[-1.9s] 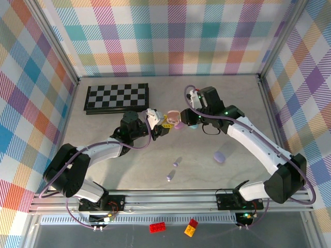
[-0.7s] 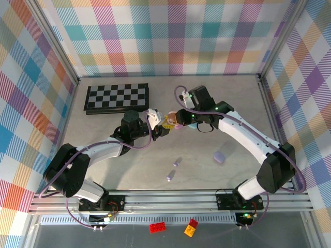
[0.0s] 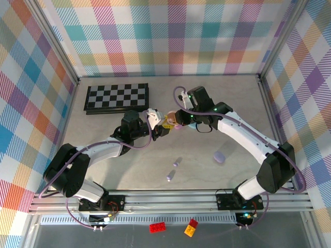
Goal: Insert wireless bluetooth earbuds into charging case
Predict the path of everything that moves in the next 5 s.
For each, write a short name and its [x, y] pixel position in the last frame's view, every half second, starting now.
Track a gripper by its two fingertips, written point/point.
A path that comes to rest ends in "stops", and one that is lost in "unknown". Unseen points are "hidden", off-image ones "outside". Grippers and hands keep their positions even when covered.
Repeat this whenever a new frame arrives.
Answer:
robot's right gripper: [177, 115]/[180, 114] [176, 115]/[180, 114] [176, 115]/[180, 114] [178, 115]/[181, 114] [178, 114]/[181, 113] [177, 114]/[180, 112] [178, 113]/[181, 112] [177, 114]/[182, 111] [177, 104]/[186, 101] [173, 105]/[180, 104] [181, 106]/[191, 107]

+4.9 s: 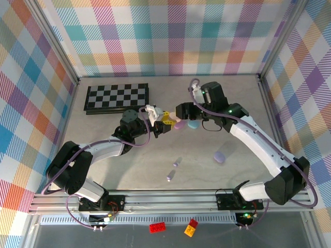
pink earbud charging case: [175, 116] [175, 113] [174, 110] [177, 110] [183, 123] [188, 136] stops
robot's left gripper: [174, 116]/[176, 122] [174, 112]/[176, 117] [174, 110]/[176, 115] [172, 107]/[178, 120] [168, 110]/[175, 128] [168, 117]/[174, 136] [168, 119]/[174, 137] stops
robot's right gripper: [178, 108]/[186, 107] [177, 104]/[183, 110] [177, 105]/[178, 108] [181, 106]/[182, 108] [188, 119]/[190, 121] [191, 131]/[195, 134] [198, 125]/[212, 128] [205, 148]/[220, 143] [212, 157]/[221, 153] [210, 157]/[220, 153] [209, 159]/[223, 155]

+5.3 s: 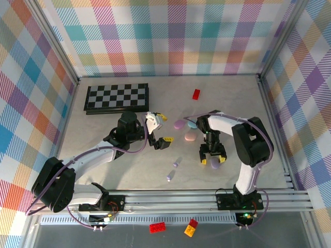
lavender earbud charging case: [215, 162] [209, 162] [209, 163] [210, 163] [210, 163] [202, 146] [195, 127] [192, 124] [191, 116] [188, 116] [188, 117]
robot's left gripper: [168, 120]/[174, 139] [168, 120]/[174, 139] [168, 120]/[174, 139] [168, 120]/[174, 139] [168, 120]/[174, 139] [170, 116]/[179, 134] [185, 124]/[194, 137] [193, 124]/[197, 128] [190, 119]/[191, 121] [186, 117]/[185, 119] [187, 119]/[187, 121]
robot's right gripper: [208, 163]/[221, 161] [205, 160]/[215, 159] [205, 159]/[214, 159] [206, 162]/[215, 161] [207, 161]/[213, 160] [200, 143]/[206, 144] [194, 120]/[199, 123] [194, 118]/[198, 122] [195, 114]/[204, 115] [190, 116]/[194, 114] [190, 115]/[190, 114]

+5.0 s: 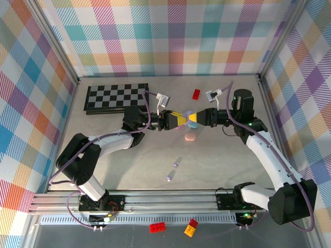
lavender earbud charging case: [188, 117] [188, 111] [189, 105] [188, 103] [187, 104] [187, 105] [187, 105] [187, 105] [187, 106] [187, 110] [188, 114]
robot's left gripper: [187, 119]/[187, 121] [183, 110]/[184, 122] [180, 105]/[186, 120] [185, 103]/[189, 116] [186, 103]/[190, 115] [187, 104]/[190, 113] [187, 103]/[190, 112] [188, 103]/[191, 111] [189, 104]/[191, 111] [190, 107]/[191, 114] [188, 116]/[188, 122]
robot's right gripper: [190, 115]/[190, 114] [193, 108]/[194, 108] [193, 101]/[193, 103] [192, 99]/[192, 102] [192, 100]/[191, 103] [191, 101]/[191, 104] [191, 102]/[191, 104] [191, 102]/[191, 104] [191, 102]/[191, 104] [195, 101]/[196, 108] [192, 119]/[200, 109]

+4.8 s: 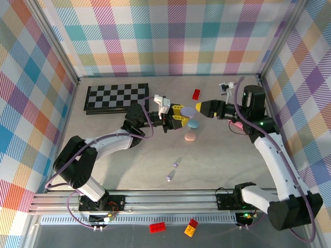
lavender earbud charging case: [188, 112] [188, 118] [186, 115] [182, 113] [178, 111] [166, 104] [150, 94] [140, 89] stops
robot's left gripper: [188, 111]/[189, 118] [188, 118]/[188, 124] [188, 116]/[187, 122] [186, 119]/[185, 126] [183, 119]/[182, 125] [167, 105]/[169, 111] [146, 93]/[149, 98] [142, 91]/[145, 96] stops
robot's right gripper: [197, 104]/[205, 104] [190, 122]/[200, 109] [191, 118]/[202, 106] [193, 111]/[205, 101] [193, 112]/[204, 103] [190, 132]/[200, 130] [170, 159]/[178, 152] [170, 161]/[174, 155] [173, 162]/[176, 157] [174, 162]/[176, 158] [175, 163]/[177, 160]

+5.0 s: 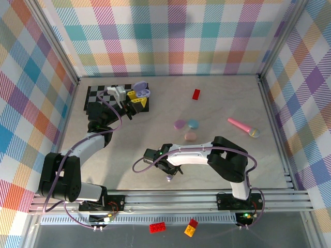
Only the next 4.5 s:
lavender earbud charging case: [141, 90] [150, 97] [158, 103] [168, 110] [177, 116] [181, 118] [183, 118] [183, 116] [175, 110] [162, 101]
lavender earbud: hidden hidden hidden hidden [190, 127] [183, 122] [180, 120] [181, 120] [173, 114] [161, 104]
robot's left gripper: [143, 93]/[146, 98] [144, 94]/[147, 99] [159, 106]/[162, 111] [170, 114]/[171, 120] [177, 119]/[179, 124] [183, 120]/[185, 126] [184, 119]/[186, 125] [184, 118]/[187, 124] [184, 117]/[186, 123] [165, 103]/[169, 108]
robot's right gripper: [175, 163]/[177, 160] [178, 154]/[180, 152] [191, 133]/[193, 133] [194, 127]/[195, 129] [192, 121]/[193, 122] [183, 113]/[185, 114] [182, 115]/[183, 115] [181, 115]/[183, 115] [181, 113]/[187, 115] [182, 128]/[189, 128]

